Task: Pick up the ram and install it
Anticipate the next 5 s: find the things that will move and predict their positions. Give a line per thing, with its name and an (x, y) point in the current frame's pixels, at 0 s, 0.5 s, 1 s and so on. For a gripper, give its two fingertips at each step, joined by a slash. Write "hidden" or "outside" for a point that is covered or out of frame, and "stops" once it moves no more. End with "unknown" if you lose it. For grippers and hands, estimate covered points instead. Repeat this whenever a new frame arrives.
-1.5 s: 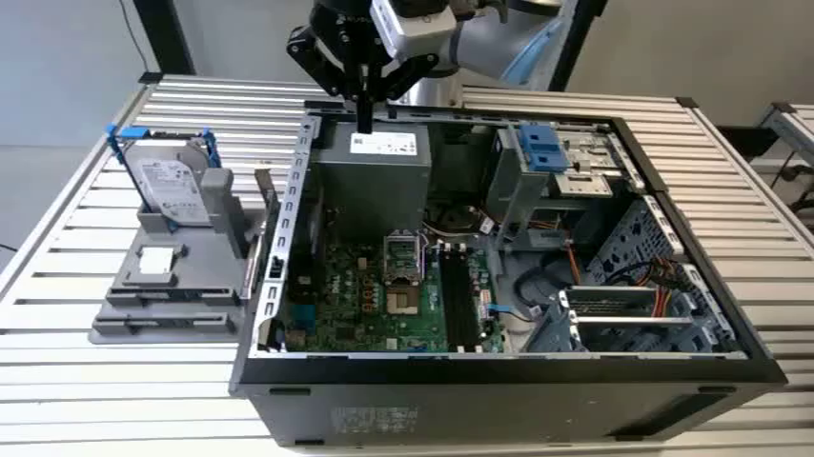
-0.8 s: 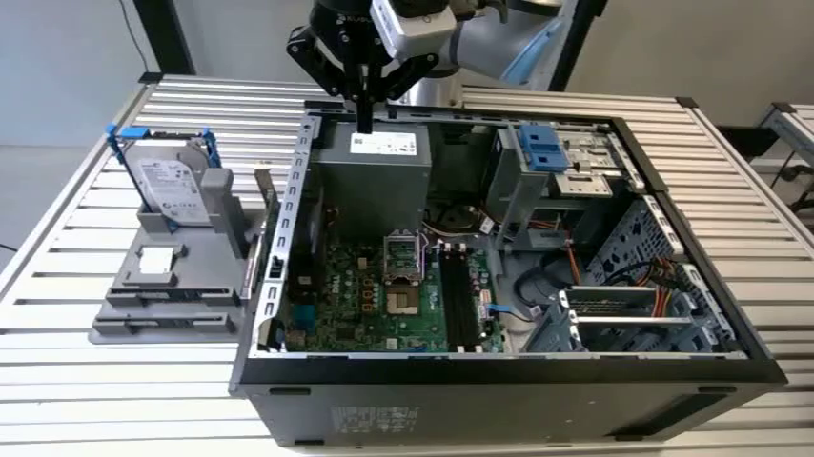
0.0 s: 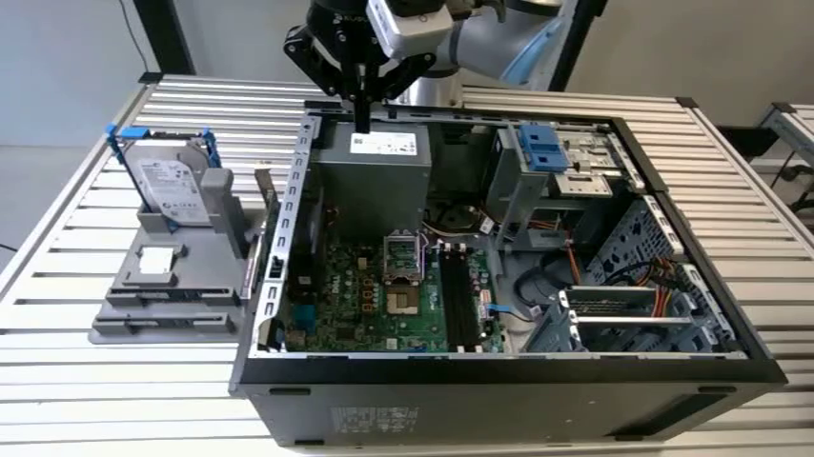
gripper: (365, 127)/(365, 127) (337, 129)/(337, 129) (313, 130)/(313, 130) (292, 129)/(292, 129) (270, 129)/(270, 129) (245, 127)/(245, 127) (221, 126)/(221, 126) (196, 126)/(196, 126) (171, 125)/(171, 125) (145, 125)/(145, 125) (132, 127)/(132, 127)

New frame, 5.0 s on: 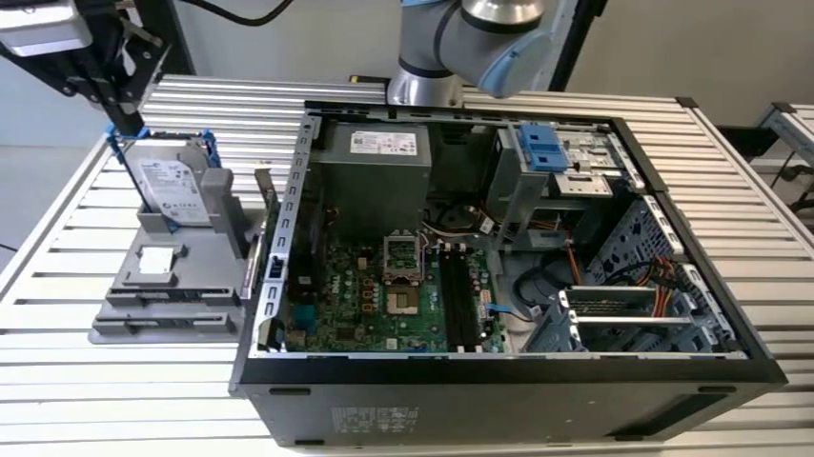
gripper: (132, 127)/(132, 127) (126, 142)/(126, 142) (119, 162)/(119, 162) (114, 177)/(114, 177) (113, 179)/(113, 179) (108, 184)/(108, 184) stops

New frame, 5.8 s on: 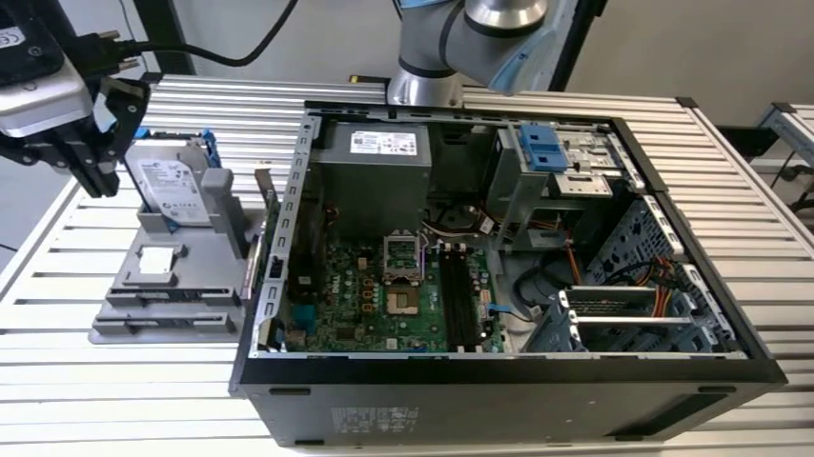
gripper: (105, 186)/(105, 186) (104, 186)/(104, 186) (103, 186)/(103, 186) (101, 187)/(101, 187) (100, 186)/(100, 186) (97, 184)/(97, 184) (96, 184)/(96, 184) (95, 184)/(95, 184) (94, 185)/(94, 185) (132, 147)/(31, 206) (128, 145)/(34, 209)

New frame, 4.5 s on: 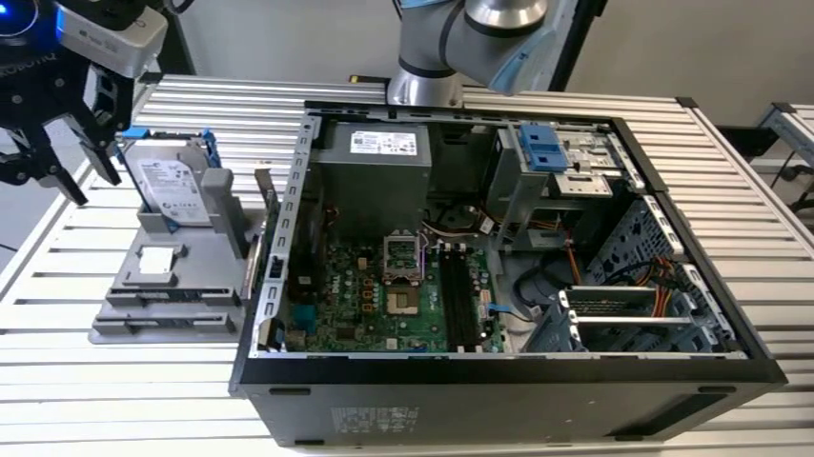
gripper: (132, 147)/(31, 206) (128, 145)/(34, 209) (124, 145)/(37, 211) (120, 144)/(41, 213) (119, 143)/(49, 215) (116, 143)/(53, 215) (111, 142)/(58, 216) (106, 142)/(64, 217) (103, 142)/(67, 217) (104, 145)/(69, 219) (110, 152)/(73, 227)

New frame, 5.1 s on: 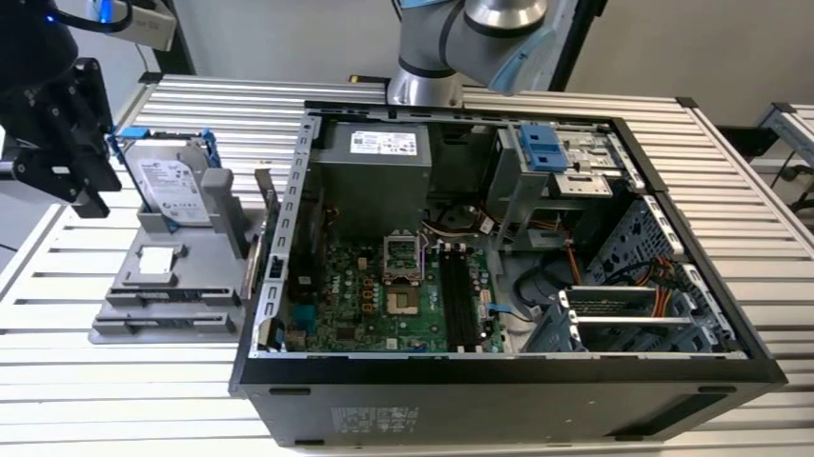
gripper: (111, 154)/(74, 228) (113, 157)/(77, 231) (117, 164)/(82, 238) (121, 171)/(88, 245) (126, 179)/(94, 252) (131, 186)/(101, 258) (137, 194)/(108, 267) (137, 208)/(108, 283) (140, 216)/(109, 292) (143, 224)/(113, 299) (143, 231)/(115, 306)

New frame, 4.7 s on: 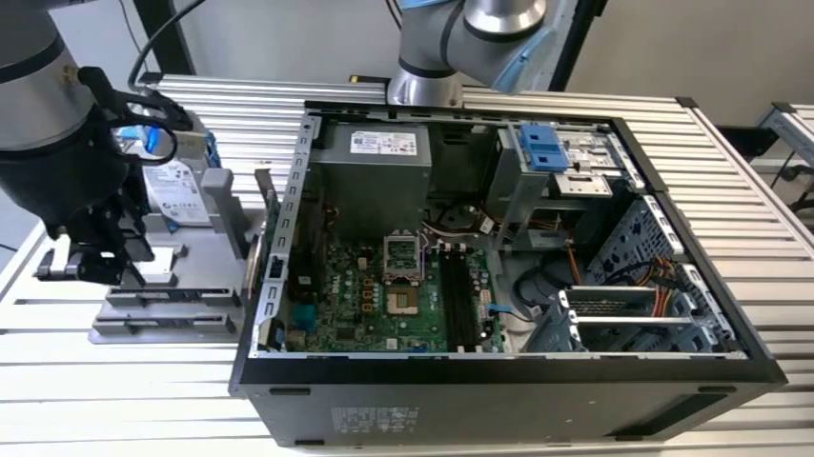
gripper: (144, 227)/(115, 302) (142, 233)/(114, 308) (145, 239)/(117, 313) (148, 244)/(121, 318) (149, 251)/(123, 324) (151, 257)/(125, 329) (154, 261)/(129, 333) (158, 265)/(133, 336) (161, 270)/(136, 340) (164, 274)/(139, 344) (167, 279)/(142, 348)

